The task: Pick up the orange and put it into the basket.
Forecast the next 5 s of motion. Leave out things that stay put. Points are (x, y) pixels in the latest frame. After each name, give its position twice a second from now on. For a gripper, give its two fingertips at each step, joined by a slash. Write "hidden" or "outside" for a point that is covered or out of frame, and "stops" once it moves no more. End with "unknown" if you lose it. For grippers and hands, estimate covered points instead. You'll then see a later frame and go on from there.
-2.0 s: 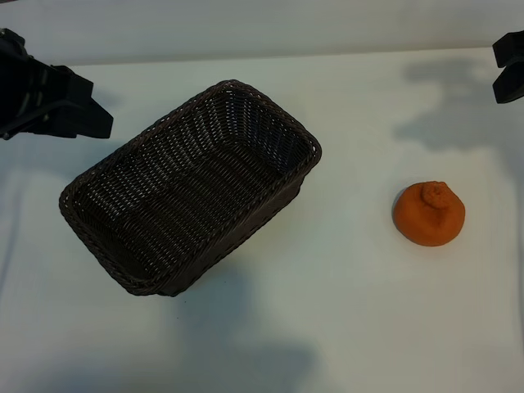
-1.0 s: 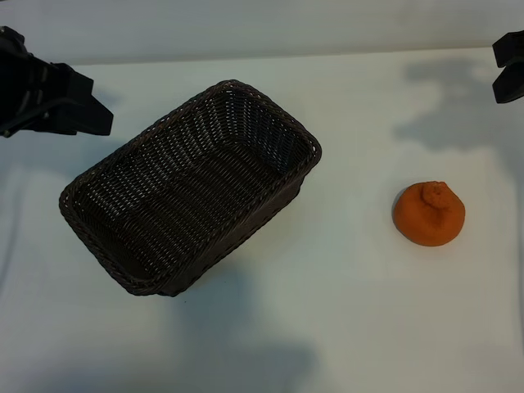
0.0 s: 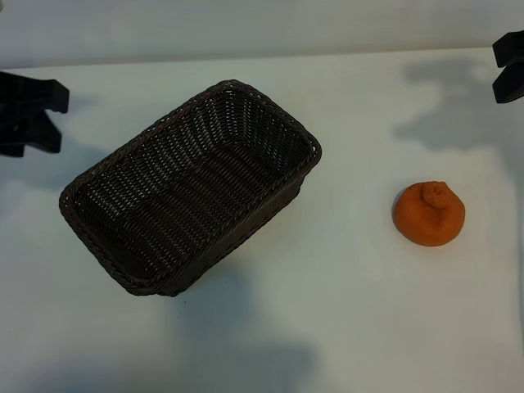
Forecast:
dark brown wicker basket: (191, 188) (191, 188) (191, 188) (191, 188) (191, 188) (192, 189) (201, 193) (205, 197) (202, 191) (195, 172) (189, 173)
robot's left gripper: (19, 142)/(56, 139) outside/(21, 177) (34, 201)/(65, 191) (57, 216)/(84, 202) (59, 221)/(86, 207) (71, 229)/(97, 216) (83, 239)/(107, 227) (91, 234)/(104, 228) (91, 233)/(104, 226) (70, 173)/(83, 169) (64, 159)/(77, 156)

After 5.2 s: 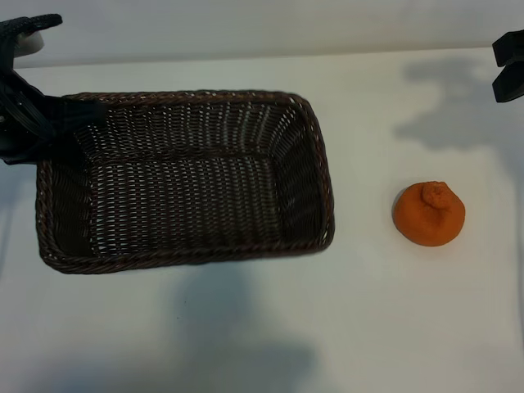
dark brown wicker basket: (186, 180) (209, 176) (238, 172) (249, 169) (256, 162) (268, 174) (274, 181) (273, 181) (274, 182) stops
robot's left gripper: (64, 158)/(77, 156) (88, 143)/(101, 142) (130, 158)/(141, 156) (145, 151)/(155, 149) (155, 150)/(165, 148) (163, 164)/(173, 162) (180, 165)/(190, 163) (181, 164)/(190, 162) (180, 164)/(194, 161) (176, 166)/(203, 159) (177, 171)/(203, 165)

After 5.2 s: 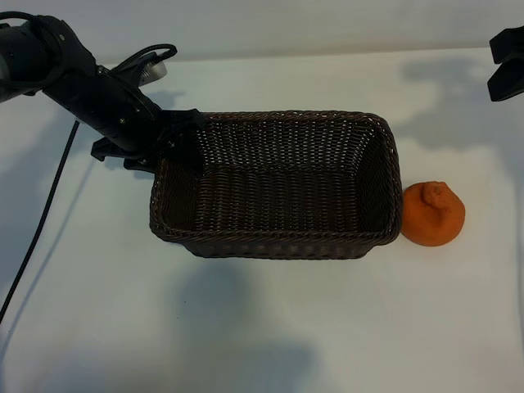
robot's left gripper: (177, 174)/(203, 167) (177, 185)/(203, 178) (127, 170)/(156, 165) (90, 146)/(121, 140) (92, 150)/(123, 145) (118, 183)/(148, 182) (118, 180)/(147, 178) (118, 179)/(147, 178) (118, 179)/(147, 177) (118, 175)/(148, 174) (118, 174)/(148, 172)
robot's right gripper: (496, 91)/outside (496, 91)/outside (495, 91)/outside (495, 91)/outside (495, 91)/outside (495, 91)/outside (495, 91)/outside (496, 96)/outside (496, 112)/outside (480, 149)/(503, 133) (472, 158)/(494, 140)

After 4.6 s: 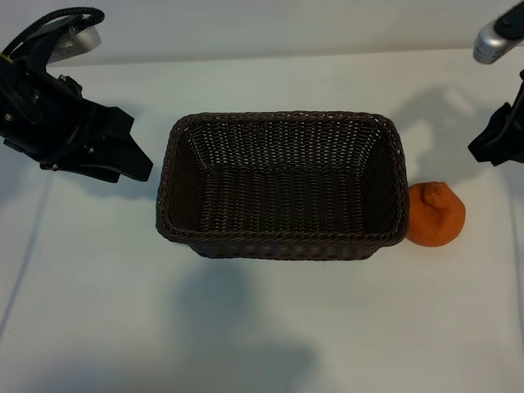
orange: (429, 214) (429, 214) (429, 214) (429, 215) (431, 215) (467, 186) (497, 156) (456, 143) (382, 138) (320, 145) (322, 145)
robot's right gripper: (476, 153)/(499, 136) (466, 162)/(487, 145) (444, 190)/(464, 178) (426, 207)/(445, 198) (421, 216)/(433, 210) (457, 184)/(462, 182) (513, 138)/(519, 136) (483, 142)/(489, 141) (380, 125)/(385, 123) (322, 139)/(327, 136) (322, 139)/(326, 135)

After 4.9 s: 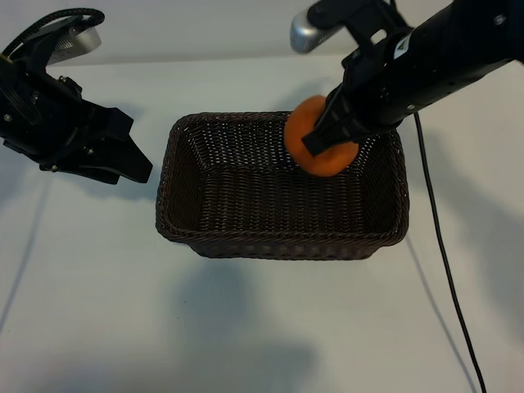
orange: (322, 136) (324, 173) (322, 194) (316, 200) stops
robot's right gripper: (320, 130)/(325, 127) (322, 177)/(326, 173) (321, 189)/(325, 185) (308, 198)/(334, 176) (319, 158)/(347, 134) (366, 172)/(396, 147) (478, 153)/(516, 141) (497, 150)/outside (509, 135)/outside (508, 134)/outside (509, 133)/outside

